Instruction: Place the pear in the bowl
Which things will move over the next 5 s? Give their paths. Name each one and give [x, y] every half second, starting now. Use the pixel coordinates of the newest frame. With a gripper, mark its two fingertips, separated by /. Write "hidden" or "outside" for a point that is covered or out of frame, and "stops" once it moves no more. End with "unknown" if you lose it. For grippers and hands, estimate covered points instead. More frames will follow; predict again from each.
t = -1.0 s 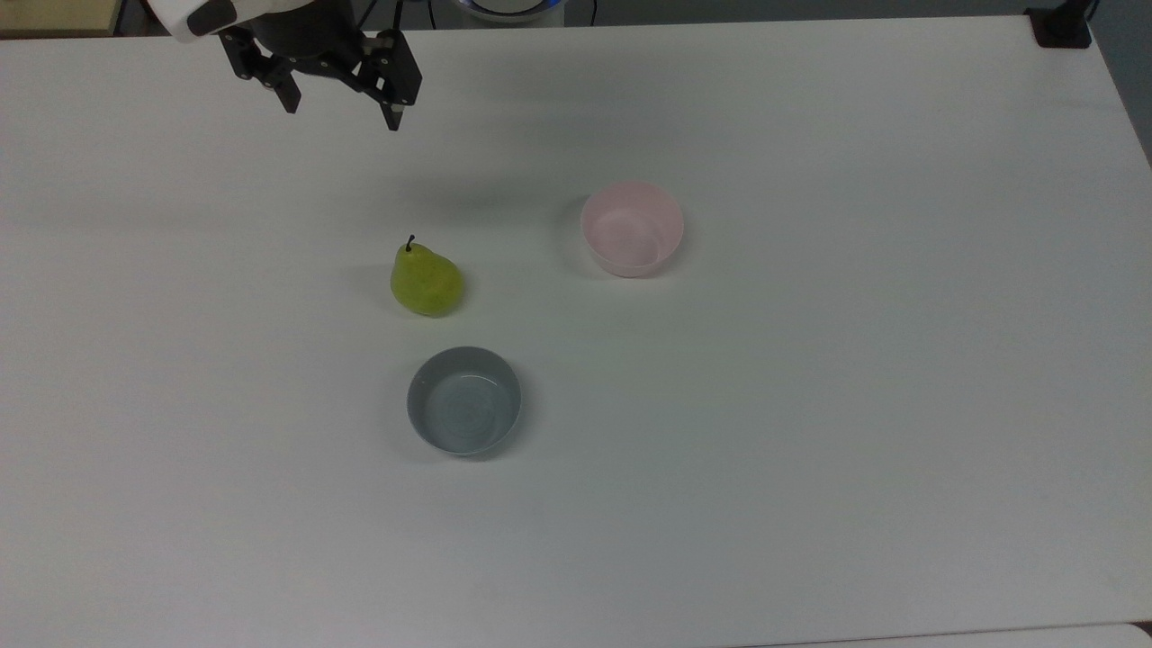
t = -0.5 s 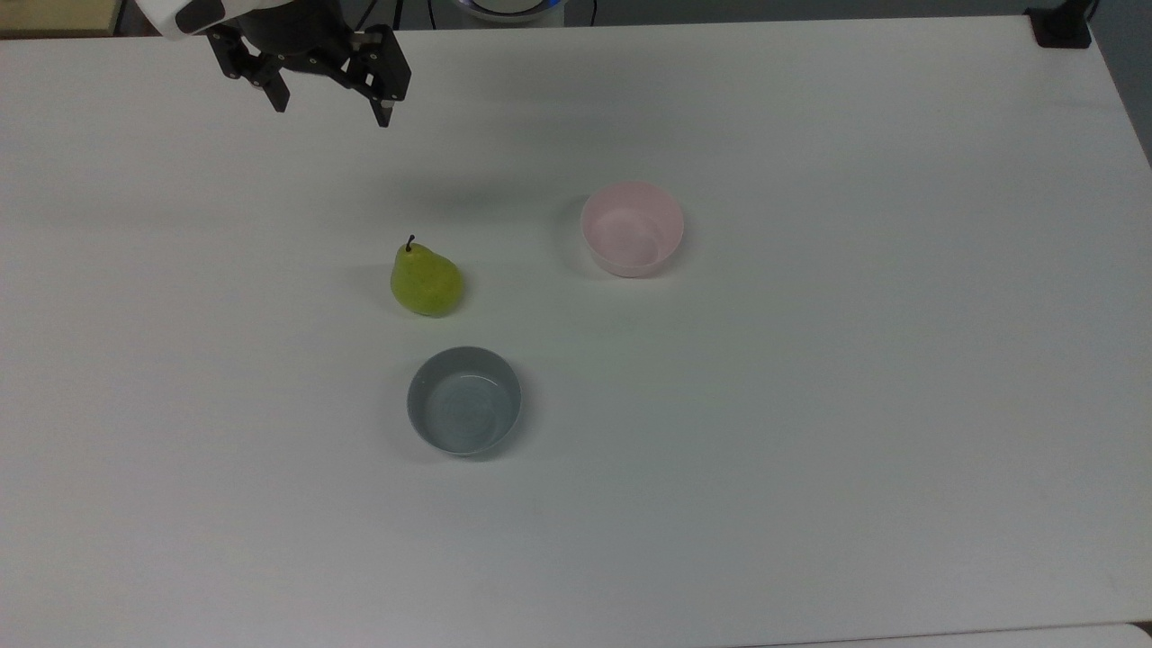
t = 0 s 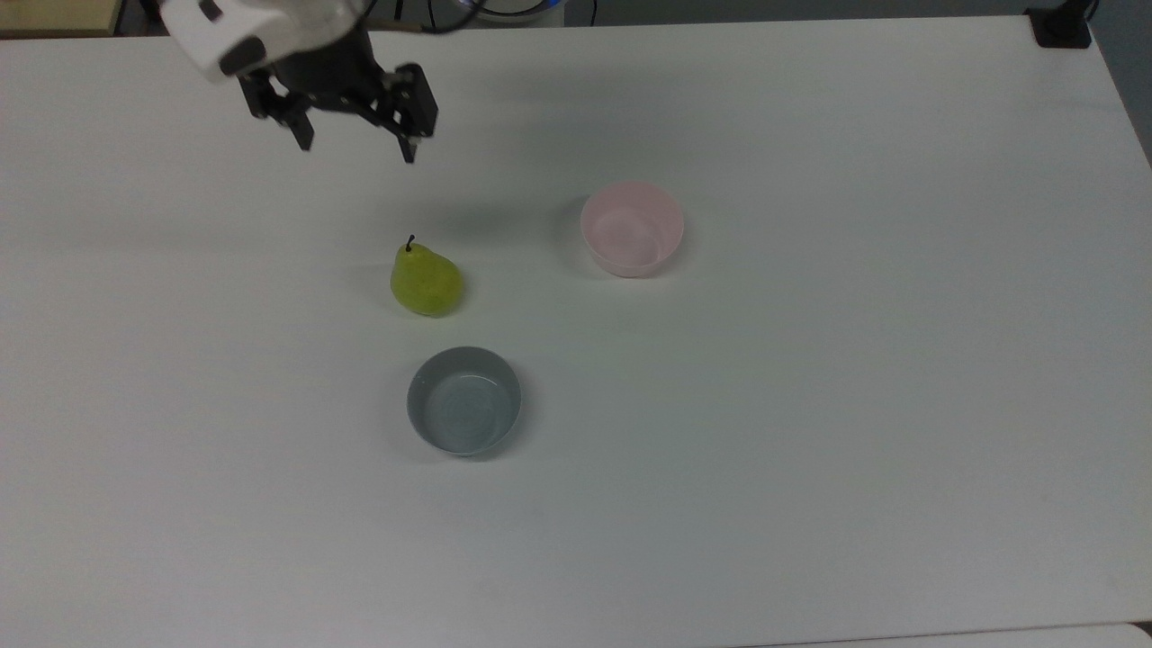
green pear: [427, 279] [427, 279] [427, 279] [427, 279] [428, 279] [420, 272] [392, 244] [460, 232] [617, 190] [655, 179] [646, 217]
gripper: [312, 138]/[404, 150] [372, 225]/[458, 230] [392, 248]/[472, 245] [390, 268]/[466, 262] [391, 275]/[462, 270] [392, 276]/[457, 272] [353, 243]/[428, 241] [403, 225]/[480, 223] [590, 187]/[662, 178] [621, 180]/[688, 168] [617, 221]/[678, 210]

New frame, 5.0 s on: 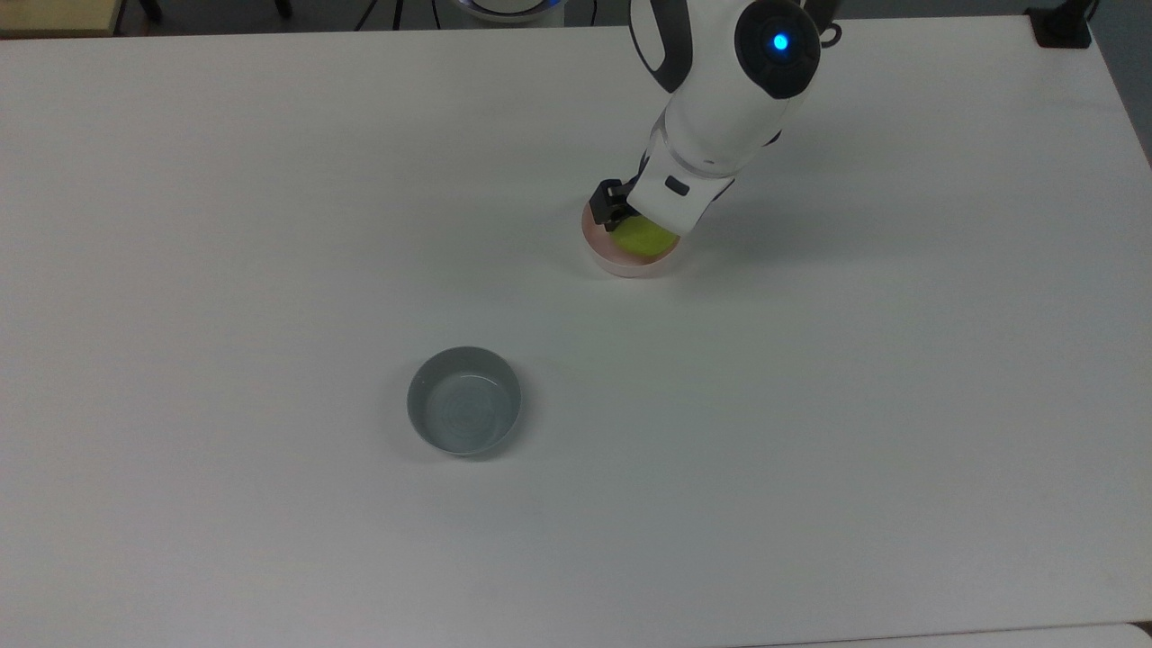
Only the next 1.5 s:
gripper: [615, 223]/[676, 212] [607, 230]/[666, 219] [602, 229]/[672, 216] [596, 198]/[672, 187]

